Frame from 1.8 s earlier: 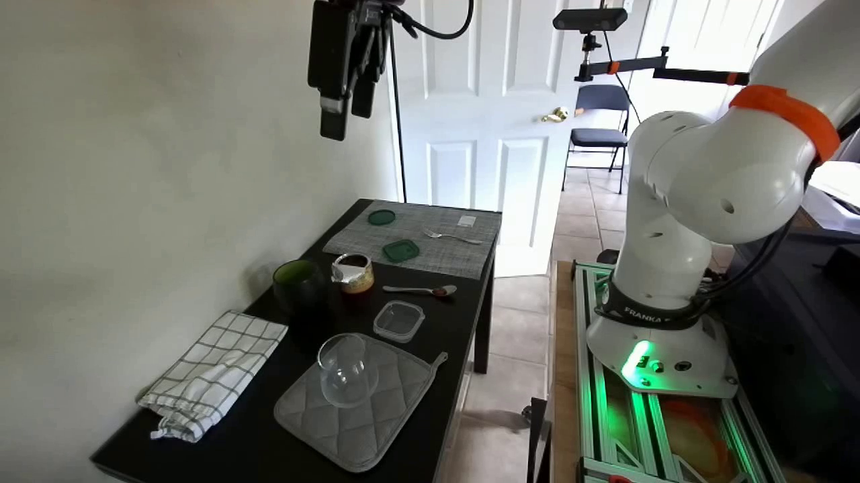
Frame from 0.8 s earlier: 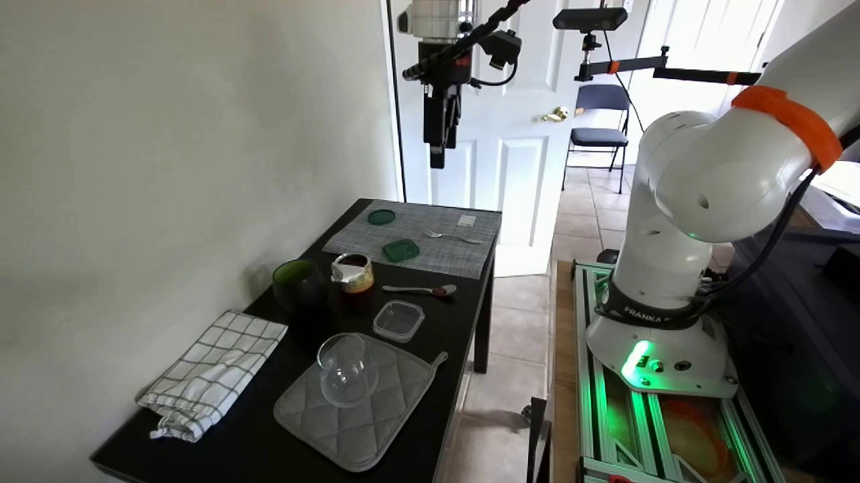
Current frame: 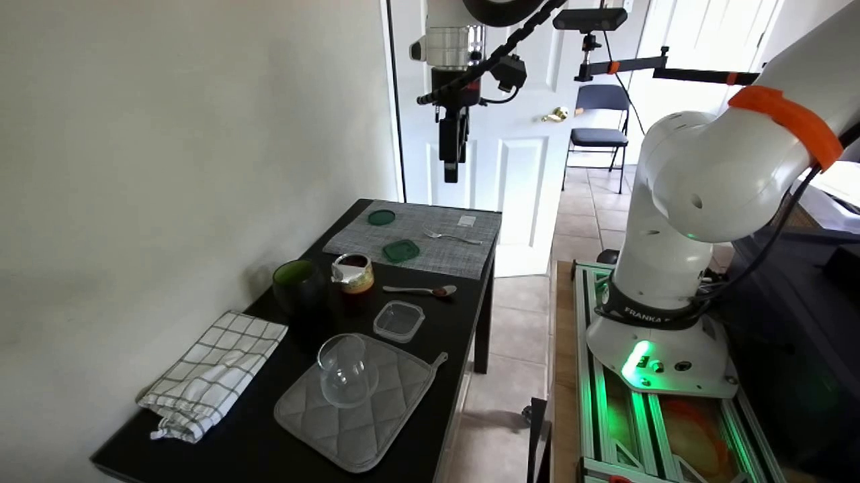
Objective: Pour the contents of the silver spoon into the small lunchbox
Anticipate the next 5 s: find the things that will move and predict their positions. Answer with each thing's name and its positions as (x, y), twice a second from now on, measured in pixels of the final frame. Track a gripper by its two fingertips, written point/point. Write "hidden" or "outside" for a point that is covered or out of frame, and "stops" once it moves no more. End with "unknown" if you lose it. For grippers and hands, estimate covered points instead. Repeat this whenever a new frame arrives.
gripper: (459, 163)/(452, 182) (449, 162)/(442, 181) (425, 171)/(419, 190) (419, 197)/(413, 216) (416, 218)/(408, 239) (420, 239)/(412, 261) (419, 238)/(410, 260) (420, 241)/(412, 263) (417, 252)/(410, 276) (416, 261)/(408, 285) (414, 271)/(407, 292)

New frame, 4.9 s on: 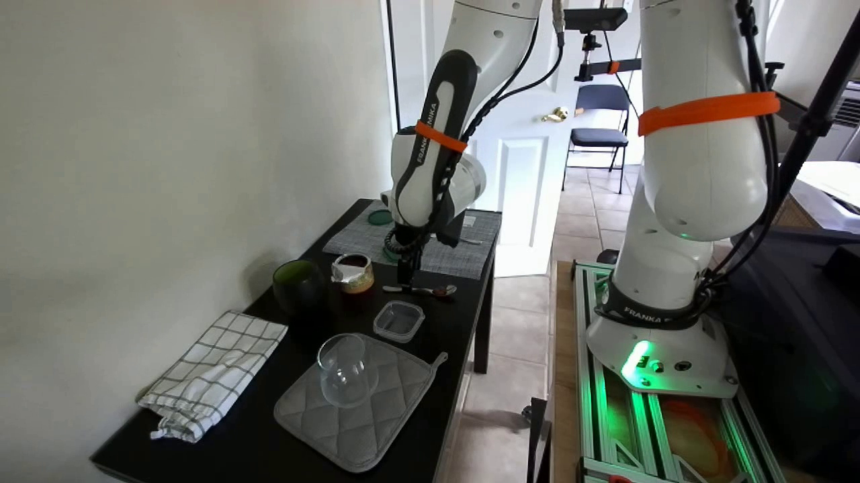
silver spoon: (423, 290) (423, 290) (422, 287) (420, 285) (410, 281) (395, 277) (382, 274) (374, 277) (365, 279) stops
reddish-brown food bits: (439, 291) (439, 291) (438, 288) (436, 286) (426, 284) (411, 281) (399, 280) (393, 283) (386, 287) (385, 290) (383, 293)
gripper: (415, 269)/(407, 292) (408, 282)/(404, 293) (404, 286)/(404, 288) (404, 285)/(403, 287) (399, 276)/(398, 279) (384, 268)/(382, 271) (358, 270)/(356, 273) (343, 275)/(340, 278) stops

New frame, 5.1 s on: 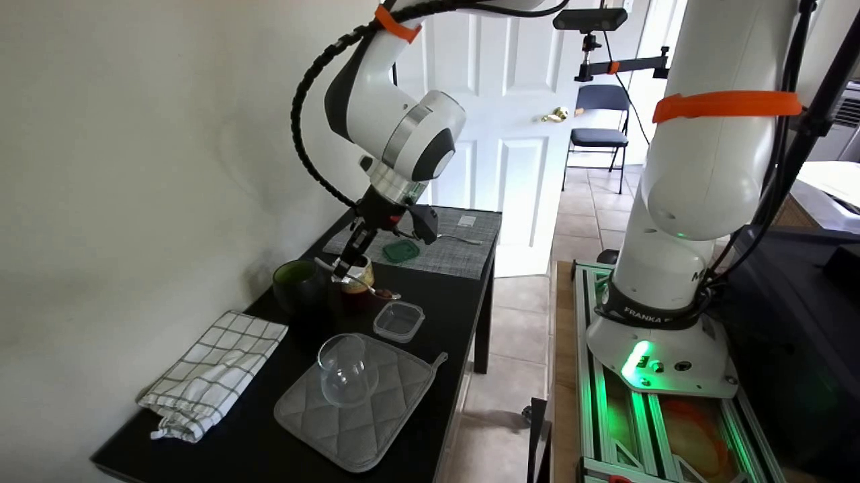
reddish-brown food bits: (383, 294) (378, 295) (374, 297) (376, 297) (379, 297) (379, 296) (378, 294) (382, 301) (392, 321) stops

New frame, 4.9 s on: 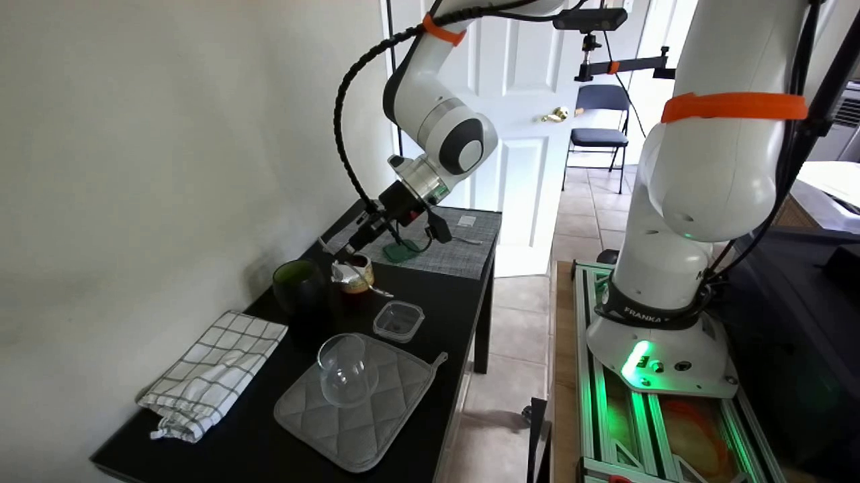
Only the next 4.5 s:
silver spoon: (356, 272) (372, 270) (389, 267) (410, 278) (433, 290) (442, 295) stops
gripper: (339, 261)/(338, 262) (346, 255)/(345, 256) (368, 257)/(367, 259) (394, 272)/(393, 275) (413, 287)/(412, 290) (422, 293)/(422, 296) (424, 285)/(424, 297) (422, 267)/(421, 290) (420, 251)/(420, 274) (414, 229)/(412, 250)

